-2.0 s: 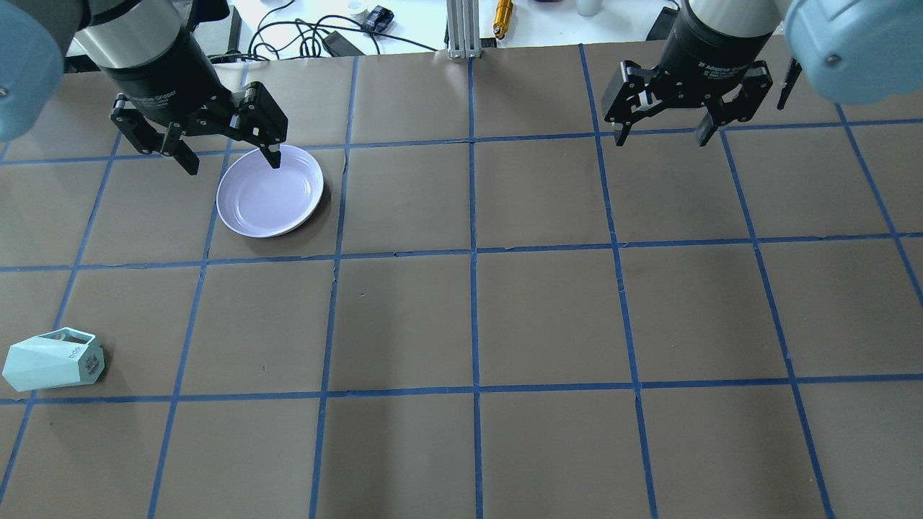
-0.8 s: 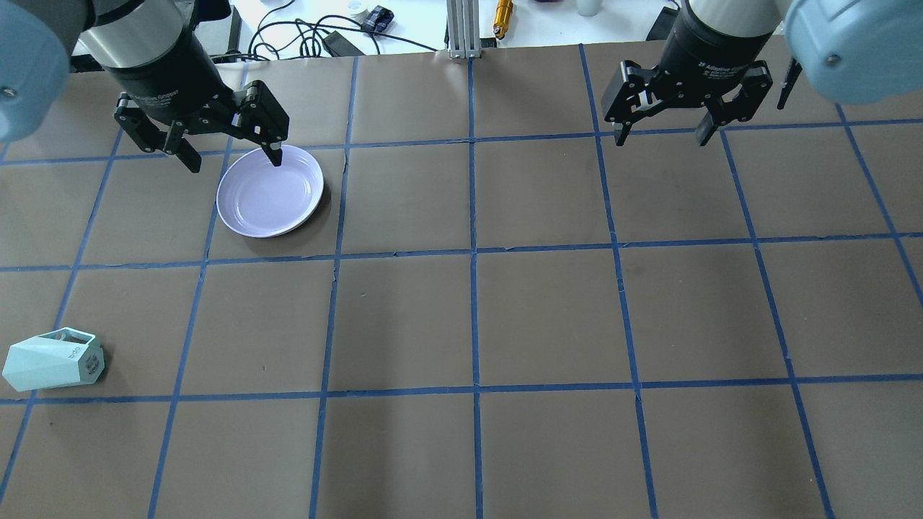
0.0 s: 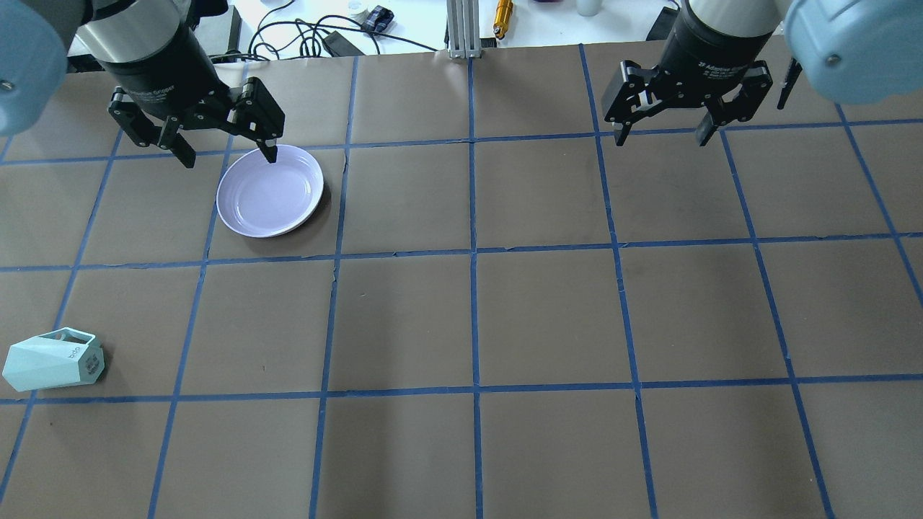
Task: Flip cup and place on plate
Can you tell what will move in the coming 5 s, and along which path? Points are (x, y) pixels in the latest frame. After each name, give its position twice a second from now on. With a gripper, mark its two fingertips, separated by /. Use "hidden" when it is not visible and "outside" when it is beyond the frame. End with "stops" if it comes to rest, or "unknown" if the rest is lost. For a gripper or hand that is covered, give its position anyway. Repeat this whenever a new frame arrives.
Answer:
robot's left gripper: (197, 163)/(272, 158) (183, 159)/(259, 154) (106, 163)/(183, 157) (15, 183)/(90, 178) outside/(24, 221) outside outside outside outside/(9, 345) (19, 370)/(24, 353) (28, 368)/(30, 356)

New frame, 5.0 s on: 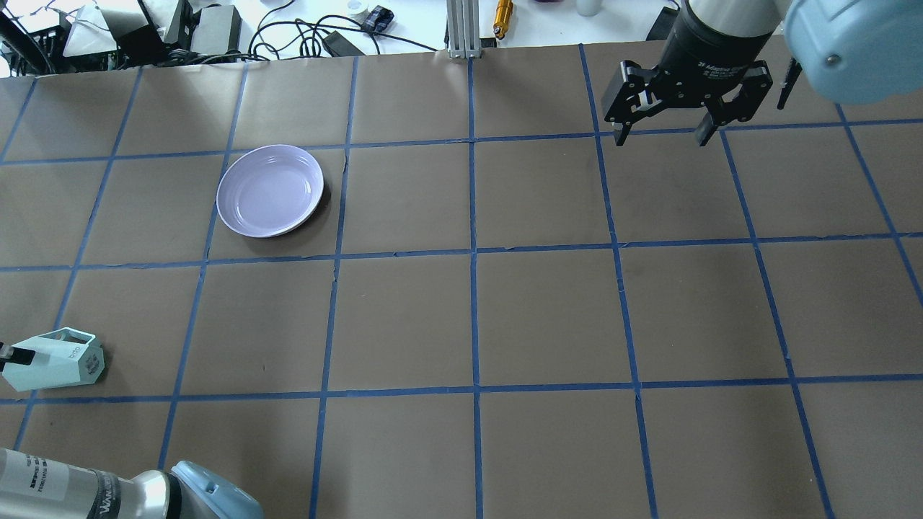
mint green hexagonal cup: (53, 360) (48, 352) (43, 343) (38, 326) (36, 289) (49, 248) (84, 194) (140, 152) (189, 141) (223, 145) (233, 158)
robot's left gripper: (29, 368)/(30, 356) (38, 354)/(38, 350) (37, 346)/(37, 344) (23, 322)/(23, 321) (25, 284)/(26, 283) (42, 245)/(45, 244) (91, 193)/(95, 194) (154, 154)/(158, 156) (205, 144)/(209, 146) (237, 152)/(241, 154) (252, 169)/(256, 171)

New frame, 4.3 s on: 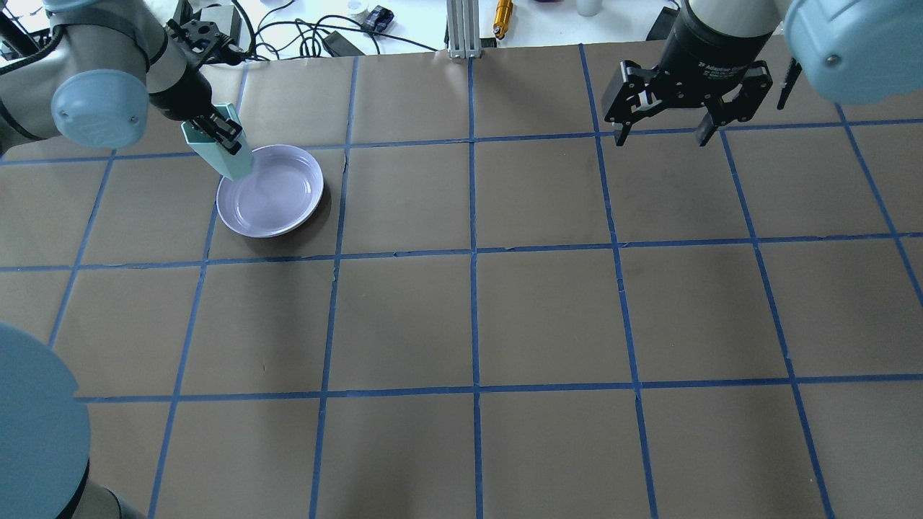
mint green hexagonal cup: (219, 141) (230, 154) (240, 167) (249, 177) stops
robot's left gripper: (231, 148)/(235, 150) (248, 163)/(252, 165) (258, 177)/(261, 179) (262, 183)/(265, 185) (262, 185)/(267, 188) (241, 170)/(275, 189) (218, 160)/(262, 180) (187, 162)/(244, 172) (200, 163)/(272, 161) (221, 170)/(296, 156) (212, 160)/(288, 150)

